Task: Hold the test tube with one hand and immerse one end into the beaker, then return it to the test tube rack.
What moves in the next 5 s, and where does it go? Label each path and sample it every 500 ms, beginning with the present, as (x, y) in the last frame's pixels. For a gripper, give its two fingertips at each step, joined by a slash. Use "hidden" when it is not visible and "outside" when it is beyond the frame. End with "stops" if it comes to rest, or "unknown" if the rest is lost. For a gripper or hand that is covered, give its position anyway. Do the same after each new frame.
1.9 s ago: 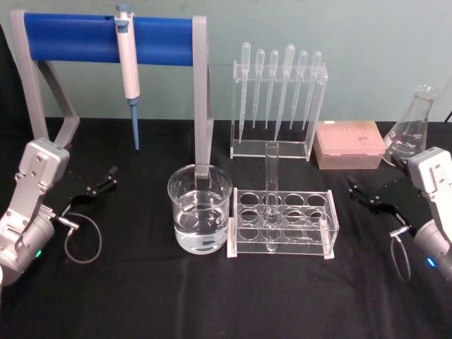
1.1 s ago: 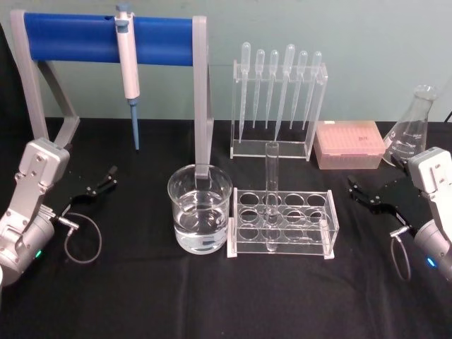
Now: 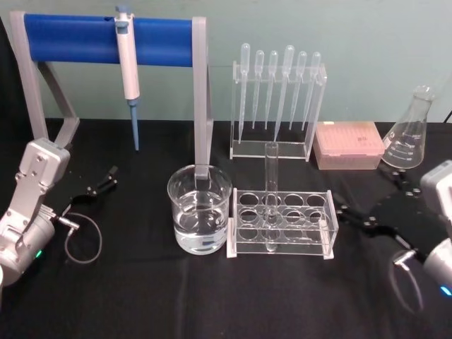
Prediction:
clear glass test tube: (272, 197) (272, 197) (272, 197) (272, 197) (274, 187) (282, 156) (283, 149) stops
robot's right gripper: (340, 201)/(381, 172) (272, 194)/(305, 168) (250, 189)/(279, 166) (253, 183)/(271, 168) (264, 170)/(271, 165) (274, 133)/(282, 127) stops

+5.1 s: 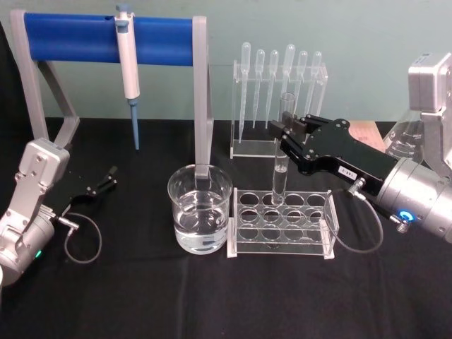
clear glass test tube: (283, 149) (283, 149) (283, 149) (283, 149) (278, 144) (250, 137) (203, 138) (197, 177) (201, 195) stops
robot's right gripper: (274, 130)/(282, 123) (274, 130)/(282, 123) (274, 130)/(282, 123) (274, 130)/(282, 123) (274, 130)/(282, 123) (236, 105)/(244, 98) (192, 120)/(200, 113) (186, 158)/(193, 150) (190, 176)/(198, 168) stops

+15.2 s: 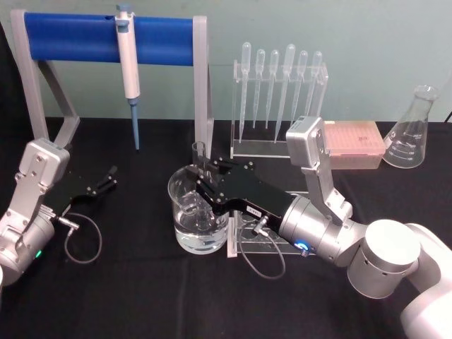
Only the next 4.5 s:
clear glass test tube: (201, 194) (206, 164) (211, 135) (238, 123) (277, 143) (281, 166) (279, 182) (276, 197) (269, 198) (267, 198)
robot's right gripper: (191, 174)/(198, 166) (191, 173)/(198, 166) (194, 125)/(202, 117) (227, 94)/(236, 85) (274, 127)/(283, 119) (273, 150)/(282, 143) (271, 161)/(279, 154) (267, 179)/(276, 172) (263, 195)/(282, 180) (323, 212)/(363, 190)

